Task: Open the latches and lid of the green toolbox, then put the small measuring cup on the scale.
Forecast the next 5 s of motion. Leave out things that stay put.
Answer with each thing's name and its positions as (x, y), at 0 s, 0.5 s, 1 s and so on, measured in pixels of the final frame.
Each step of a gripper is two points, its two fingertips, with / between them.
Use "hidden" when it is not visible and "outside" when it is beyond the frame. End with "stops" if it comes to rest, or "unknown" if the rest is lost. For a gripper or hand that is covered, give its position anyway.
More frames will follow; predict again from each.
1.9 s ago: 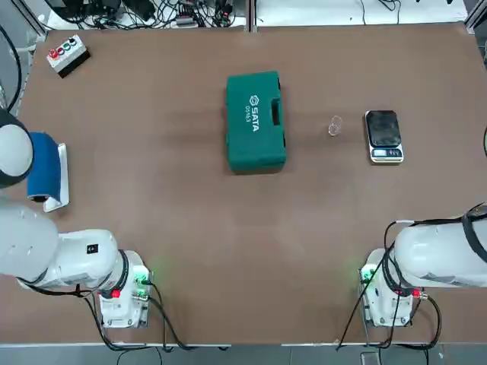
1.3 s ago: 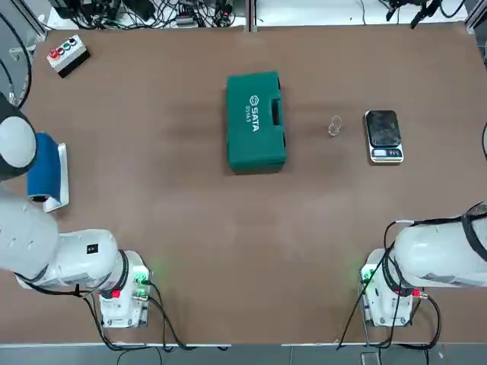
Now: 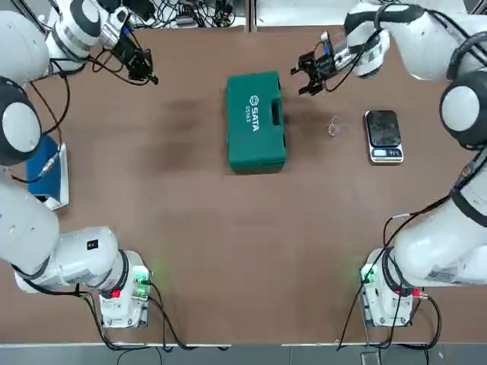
green toolbox: (256, 122) (256, 122) (256, 122) (256, 122) (256, 122) (255, 120) (253, 117) (252, 114) (251, 111) stops
left gripper: (154, 83)/(158, 80) (167, 91)/(170, 88) (178, 101)/(181, 97) (183, 104)/(186, 100) (186, 100)/(189, 97) (189, 98)/(192, 94) (190, 97)/(193, 94) (191, 97)/(194, 94) (191, 98)/(194, 94) (191, 98)/(194, 95) (195, 96)/(199, 92)
right gripper: (291, 73)/(299, 93) (284, 88)/(290, 106) (279, 96)/(285, 112) (278, 102)/(282, 115) (277, 107)/(280, 113) (275, 106)/(277, 110) (271, 98)/(273, 102) (265, 85)/(266, 89) (252, 75)/(254, 80) (239, 69)/(242, 76) (228, 65)/(233, 82)

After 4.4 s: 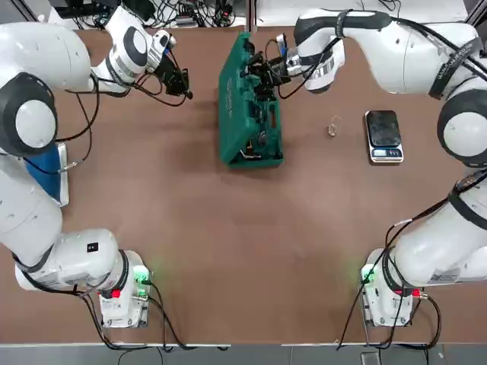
green toolbox: (250, 109) (248, 110) (246, 110) (240, 112) (234, 113) (231, 114) (231, 114) (230, 115) (228, 115) stops
left gripper: (190, 99)/(193, 95) (194, 97)/(198, 93) (199, 94)/(202, 90) (194, 92)/(198, 88) (190, 89)/(194, 85) (188, 91)/(192, 87) (187, 96)/(191, 92) (185, 97)/(189, 93) (182, 97)/(186, 93) stops
right gripper: (241, 70)/(243, 75) (230, 66)/(235, 81) (218, 62)/(227, 86) (232, 53)/(242, 77) (246, 43)/(257, 68) (285, 31)/(300, 50) (345, 17)/(366, 26) (391, 10)/(418, 12) (382, 24)/(410, 25) (358, 50)/(384, 52) (341, 90)/(363, 91)

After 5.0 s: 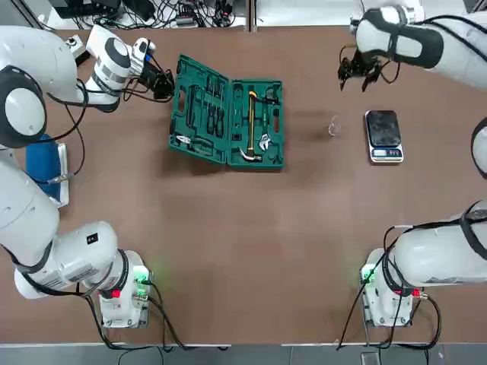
green toolbox: (227, 118) (227, 119) (229, 121) (231, 123) (232, 124) (234, 126) stops
small clear measuring cup: (335, 126) (335, 126) (335, 126) (335, 126) (335, 126) (334, 126) (334, 125) (334, 125) (333, 123) (334, 120) (358, 114)
left gripper: (180, 97)/(183, 94) (180, 101)/(183, 97) (180, 107)/(184, 104) (181, 112)/(184, 108) (181, 114)/(185, 111) (181, 117)/(184, 113) (180, 120)/(183, 116) (167, 113)/(170, 108) (134, 79)/(143, 75) (108, 40)/(120, 36) outside
right gripper: (341, 90)/(363, 91) (327, 107)/(346, 110) (325, 115)/(340, 118) (323, 120)/(336, 123) (324, 122)/(334, 125) (326, 123)/(333, 125) (328, 124)/(333, 125) (329, 123)/(333, 125) (330, 121)/(333, 122) (331, 117)/(335, 118) (354, 110)/(358, 110)

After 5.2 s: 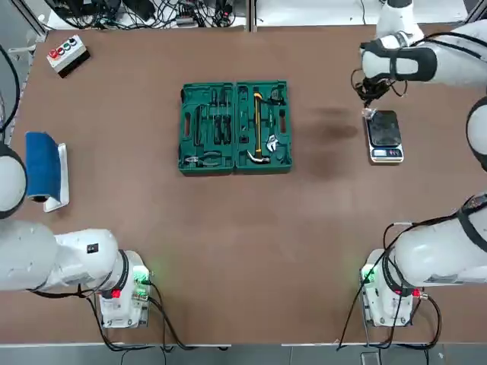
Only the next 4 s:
small clear measuring cup: (368, 111) (388, 119) stops
right gripper: (364, 106)/(368, 107) (384, 114)/(387, 115) (383, 117)/(387, 118) (382, 118)/(387, 118) (382, 118)/(387, 119) (382, 114)/(388, 115) (384, 93)/(398, 93) (387, 71)/(407, 70) (389, 54)/(415, 52)

